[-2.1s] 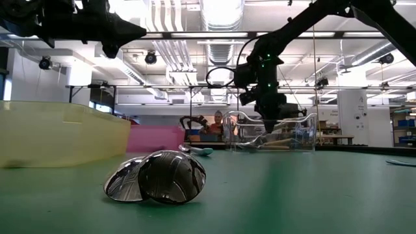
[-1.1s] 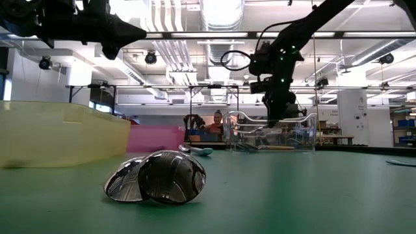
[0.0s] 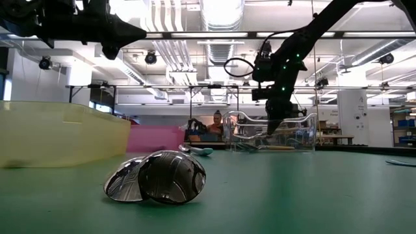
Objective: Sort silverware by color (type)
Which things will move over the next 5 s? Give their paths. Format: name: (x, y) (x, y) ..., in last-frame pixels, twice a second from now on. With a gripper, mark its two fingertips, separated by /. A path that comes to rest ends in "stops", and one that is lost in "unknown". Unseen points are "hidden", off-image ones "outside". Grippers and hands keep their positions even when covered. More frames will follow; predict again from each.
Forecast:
robot's right gripper: (268, 133)/(268, 133) (269, 134)/(268, 133) (269, 134)/(268, 133) (269, 134)/(268, 134) (269, 134)/(268, 134) (269, 134)/(268, 133) (269, 134)/(269, 134) (271, 134)/(270, 134) (270, 134)/(270, 134) (270, 134)/(270, 134) (263, 127)/(263, 126)

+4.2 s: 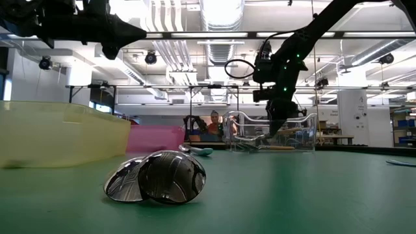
utensil with yellow wooden handle: (269, 135) (270, 139) (270, 143) (270, 148) stops
robot's right gripper: (271, 134)/(270, 134) (270, 135)/(270, 134) (255, 117)/(256, 117) (231, 91)/(231, 91) (214, 74)/(214, 74) (203, 95)/(203, 95) (198, 122)/(198, 122) (198, 127)/(198, 127) (194, 143)/(202, 143) (192, 150)/(203, 150) (193, 157)/(202, 156)

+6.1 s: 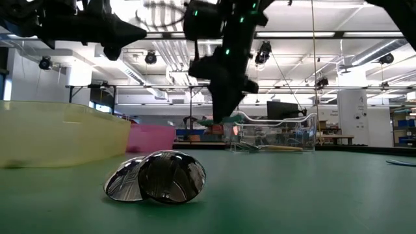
spoon with light teal handle: (208, 122) (217, 107) (220, 104) (221, 104) (223, 105) (224, 105) (222, 105) (220, 106) (215, 100) (180, 88) (147, 109)
robot's left gripper: (146, 34)/(146, 34) (160, 27)/(159, 25) (180, 53)/(175, 46) (199, 82)/(195, 79) (216, 96)/(211, 94) (219, 106)/(216, 106) (218, 106)/(217, 107) (217, 108)/(216, 108) (212, 103)/(212, 103) (177, 90)/(177, 90) (143, 109)/(143, 109)
robot's right gripper: (218, 123)/(221, 123) (232, 105)/(234, 105) (239, 106)/(241, 106) (238, 105)/(240, 105) (238, 105)/(240, 105) (240, 105)/(241, 105) (236, 105)/(238, 105) (236, 104)/(238, 105) (234, 99)/(239, 100) (235, 44)/(240, 50) (234, 44)/(238, 50)

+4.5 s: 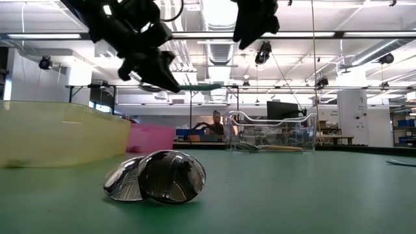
spoon with light teal handle: (180, 88) (147, 109) (128, 116) (121, 117) (120, 117) hidden hidden hidden hidden hidden hidden
robot's left gripper: (177, 90)/(177, 90) (143, 109)/(143, 109) (130, 114)/(130, 114) (126, 126)/(125, 126) (126, 126)/(126, 126) (127, 125)/(127, 126) (130, 120)/(131, 121) (146, 86)/(148, 86) (152, 48)/(153, 47) (153, 37)/(153, 34) (154, 30)/(153, 27)
robot's right gripper: (235, 44)/(240, 50) (234, 44)/(238, 50) (234, 46)/(238, 51) (234, 46)/(238, 51) (233, 45)/(238, 51) (233, 45)/(238, 51) (232, 45)/(238, 51) (239, 59)/(247, 64) (247, 61)/(257, 68) (320, 96)/(335, 101) outside

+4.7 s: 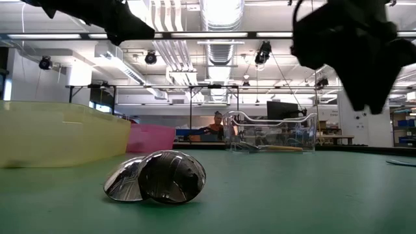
spoon with dark green handle: (403, 164) (403, 164) (403, 164) (402, 164) (394, 160) (360, 125) (245, 74) (215, 56) (209, 52) (209, 52) (195, 50)
robot's left gripper: (153, 36)/(153, 33) (154, 25)/(153, 21) (153, 22)/(152, 18) (153, 23)/(152, 18) (153, 24)/(151, 20) (151, 23)/(148, 19) (163, 13)/(156, 7) (173, 4)/outside outside outside outside
robot's right gripper: (359, 110)/(375, 113) outside outside outside outside (347, 126)/(347, 126) (227, 61)/(227, 61) (196, 40)/(196, 41) (191, 30)/(191, 31) (191, 30)/(191, 31) (192, 32)/(192, 39)

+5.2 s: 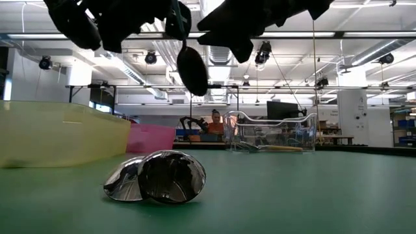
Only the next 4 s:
spoon with dark green handle: (186, 48) (154, 59) (121, 70) (95, 81) (92, 89) (89, 96) (86, 101) (83, 106) hidden
robot's left gripper: outside outside (119, 12)/(119, 12) (101, 33)/(101, 33) (98, 46)/(98, 46) (98, 59)/(98, 59) (92, 61)/(90, 60) (90, 74)/(87, 71) (90, 82)/(86, 80)
robot's right gripper: (197, 30)/(198, 42) (208, 34)/(209, 46) (205, 46)/(207, 56) (204, 48)/(207, 58) (204, 50)/(208, 59) stops

